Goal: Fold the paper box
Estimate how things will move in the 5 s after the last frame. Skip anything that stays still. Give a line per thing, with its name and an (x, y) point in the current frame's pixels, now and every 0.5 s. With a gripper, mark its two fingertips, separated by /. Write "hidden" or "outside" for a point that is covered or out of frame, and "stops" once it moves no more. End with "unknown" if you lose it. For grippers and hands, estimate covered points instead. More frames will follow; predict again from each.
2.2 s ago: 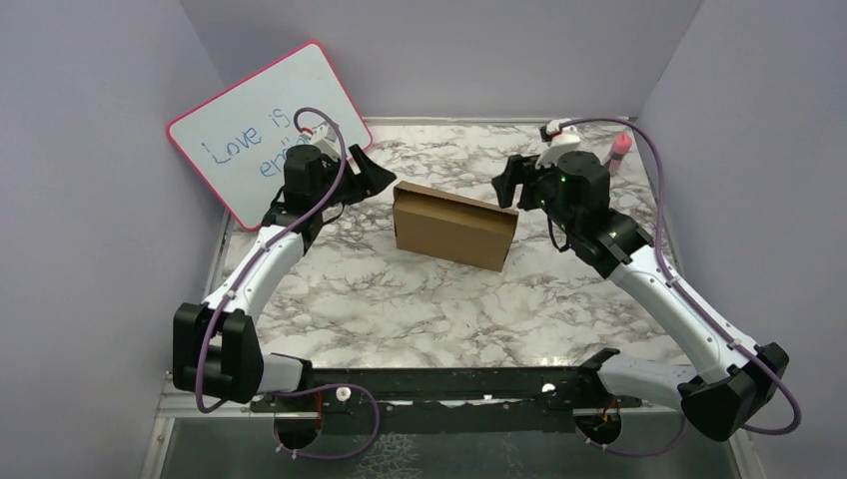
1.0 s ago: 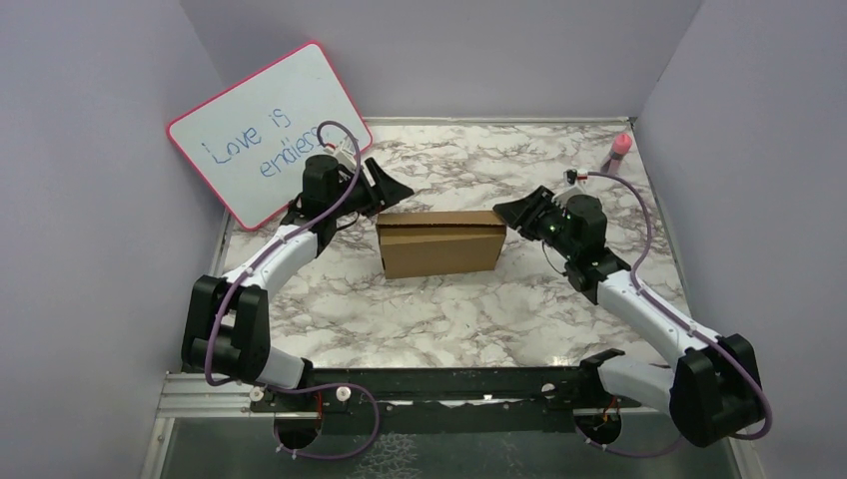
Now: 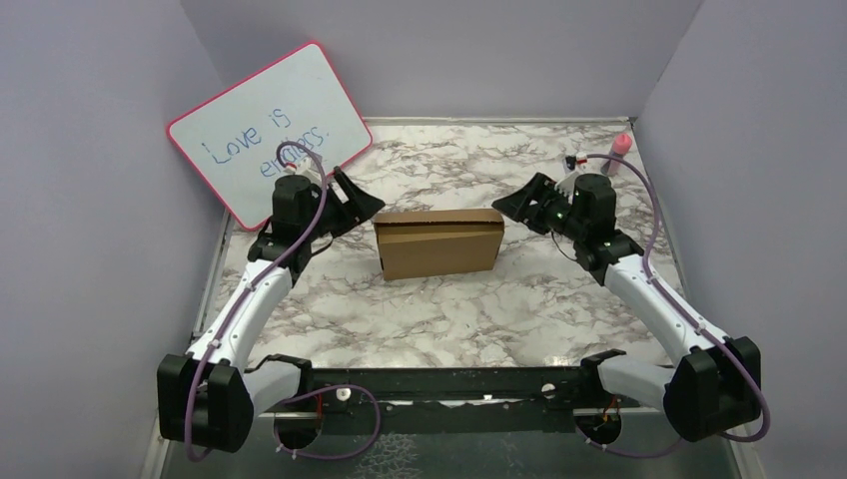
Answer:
robot's left gripper: (363, 213)/(383, 201) (371, 221)/(387, 205) (377, 224)/(383, 216) (379, 221)/(383, 216) (377, 229)/(383, 224) (377, 224)/(383, 220) (375, 215)/(382, 210) (374, 203)/(383, 198) stops
robot's right gripper: (496, 202)/(511, 211) (491, 211)/(503, 221) (491, 211)/(500, 219) (493, 210)/(500, 216) (493, 212)/(500, 216) (495, 213)/(502, 216) (498, 213)/(504, 216) (498, 216)/(502, 218) (498, 215)/(503, 217) (495, 220)/(503, 226) (492, 228)/(500, 235)

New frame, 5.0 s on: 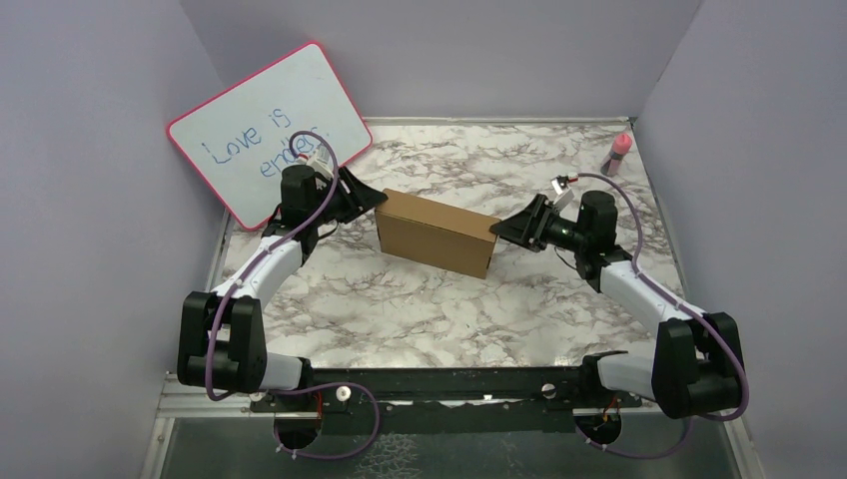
robot's left gripper: (373, 202)/(383, 196) (371, 201)/(382, 194) (374, 202)/(384, 196) (372, 203)/(383, 197) (368, 210)/(379, 202) (372, 217)/(376, 214) (367, 212)/(372, 208) (345, 190)/(365, 182) (301, 192)/(340, 187) (282, 214)/(324, 208) (279, 213)/(322, 208)
robot's right gripper: (492, 228)/(500, 235) (494, 229)/(502, 238) (493, 236)/(498, 242) (495, 240)/(498, 242) (498, 233)/(501, 234) (499, 229)/(501, 230) (506, 222)/(513, 223) (493, 195)/(517, 190) (434, 222)/(450, 191) (415, 237)/(423, 202) (414, 238)/(419, 215)

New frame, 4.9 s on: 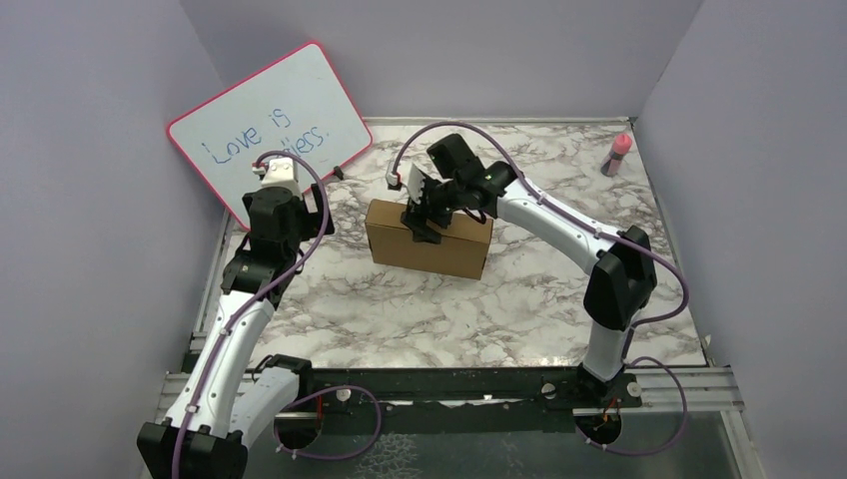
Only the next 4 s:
robot's left gripper: (281, 214)/(323, 208) (276, 213)/(319, 207) (266, 215)/(310, 206) (266, 215)/(310, 207) (266, 217)/(311, 209) (265, 219)/(310, 210) (260, 226)/(304, 214) (218, 248)/(263, 231) (216, 248)/(260, 229)
robot's right gripper: (413, 239)/(420, 211) (411, 252)/(411, 224) (419, 249)/(417, 226) (420, 254)/(419, 231) (421, 288)/(423, 251) (438, 240)/(466, 213) (541, 197)/(579, 204) (603, 198)/(643, 213) (599, 201)/(639, 216)

